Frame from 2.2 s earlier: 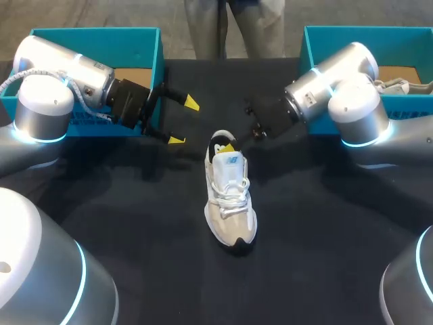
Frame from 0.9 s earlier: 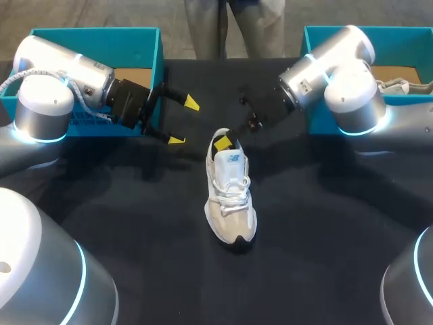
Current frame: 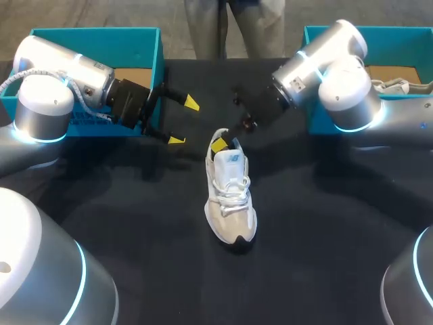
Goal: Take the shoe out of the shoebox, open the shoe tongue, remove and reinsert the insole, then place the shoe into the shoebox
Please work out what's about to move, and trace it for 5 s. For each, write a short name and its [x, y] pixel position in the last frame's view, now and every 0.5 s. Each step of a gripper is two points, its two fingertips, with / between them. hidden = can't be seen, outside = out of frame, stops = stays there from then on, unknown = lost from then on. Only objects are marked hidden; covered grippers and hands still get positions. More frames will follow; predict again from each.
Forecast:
robot's left gripper: [197, 109]/[185, 138] [197, 109]/[185, 138] [197, 109]/[185, 138] [197, 110]/[185, 138] [186, 100]/[169, 127] [166, 88]/[146, 112] [146, 68]/[125, 92] [143, 63]/[123, 88] [143, 60]/[123, 85] stops
robot's right gripper: [213, 150]/[213, 148] [213, 143]/[213, 140] [212, 129]/[213, 125] [220, 123]/[221, 122] [228, 126]/[228, 126] [228, 125]/[228, 125] [231, 128]/[231, 128] [226, 131]/[226, 131] [226, 134]/[226, 134] [226, 133]/[226, 133] [223, 142]/[223, 142]

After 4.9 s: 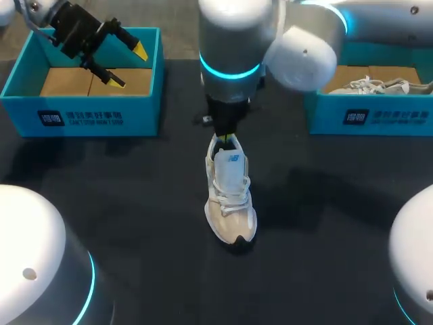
robot's right gripper: [224, 138]/[224, 138] [220, 146]/[220, 146] [225, 162]/[225, 162] [228, 170]/[228, 170] [227, 161]/[227, 161] [224, 160]/[224, 160] [224, 159]/[224, 159] [218, 159]/[218, 159] [221, 156]/[221, 156] [230, 158]/[230, 158] [230, 169]/[230, 169]

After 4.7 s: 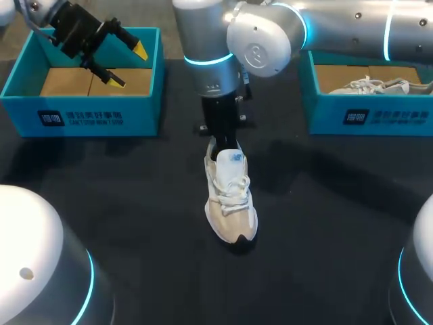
robot's right gripper: [230, 161]/[230, 161] [227, 171]/[233, 170] [218, 172]/[241, 169] [210, 175]/[244, 170] [208, 163]/[243, 159] [208, 153]/[245, 148] [214, 162]/[252, 160] [223, 176]/[241, 175] [221, 175]/[234, 173] [225, 174]/[236, 172] [226, 170]/[237, 168]

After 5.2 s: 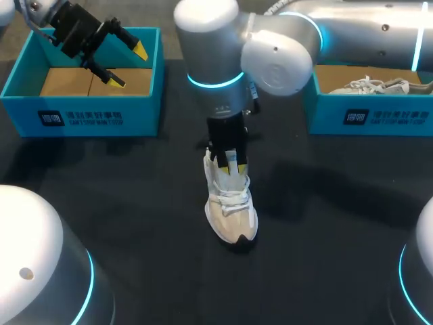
robot's right gripper: [229, 172]/[238, 171] [227, 172]/[238, 171] [221, 169]/[235, 166] [211, 170]/[223, 160] [211, 174]/[221, 152] [216, 183]/[216, 147] [217, 170]/[215, 135] [221, 139]/[216, 108] [221, 140]/[215, 112] [225, 151]/[220, 125] [224, 147]/[223, 136]

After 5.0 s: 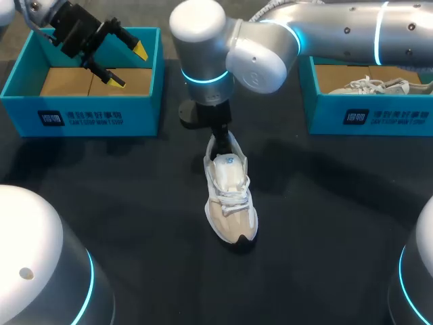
white and beige sneaker: [230, 188] [223, 173] [222, 155] [224, 137] [224, 130] [227, 125] [248, 93] [269, 72] [281, 62] [293, 51] [305, 41]
black insole: [229, 191] [223, 176] [222, 158] [223, 141] [223, 134] [227, 129] [248, 97] [271, 77] hidden hidden hidden
robot's left gripper: [145, 60]/[125, 84] [145, 60]/[125, 84] [145, 60]/[125, 84] [145, 60]/[125, 84] [145, 60]/[125, 84] [145, 58]/[125, 83] [146, 39]/[129, 71] [142, 35]/[134, 67] [143, 35]/[137, 65] [141, 31]/[140, 60] [133, 30]/[144, 51]
robot's right gripper: [224, 147]/[223, 136] [221, 140]/[221, 137] [217, 113]/[217, 109] [213, 85]/[212, 81] [211, 81]/[210, 77] [220, 75]/[220, 70] [260, 44]/[261, 40] [302, 30]/[304, 26] [312, 29]/[314, 25] [326, 24]/[329, 21] [345, 7]/[348, 3]

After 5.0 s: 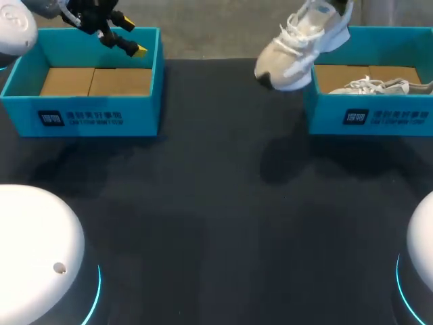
white and beige sneaker: [305, 41] [339, 68] [356, 64] [372, 60] [375, 58] [396, 52] [412, 43] [411, 33] [407, 24] [393, 12] [386, 9]
robot's left gripper: [133, 30]/[144, 51] [126, 30]/[143, 44] [125, 36]/[147, 47] [117, 40]/[144, 46] [117, 40]/[144, 45] [108, 40]/[138, 42] [104, 44]/[136, 44] [97, 44]/[130, 43] stops
robot's right gripper: [345, 7]/[348, 3] [356, 20]/[357, 16] [379, 14]/[380, 10] [389, 10]/[390, 6] [387, 9]/[388, 5] [405, 0]/outside outside outside outside outside outside

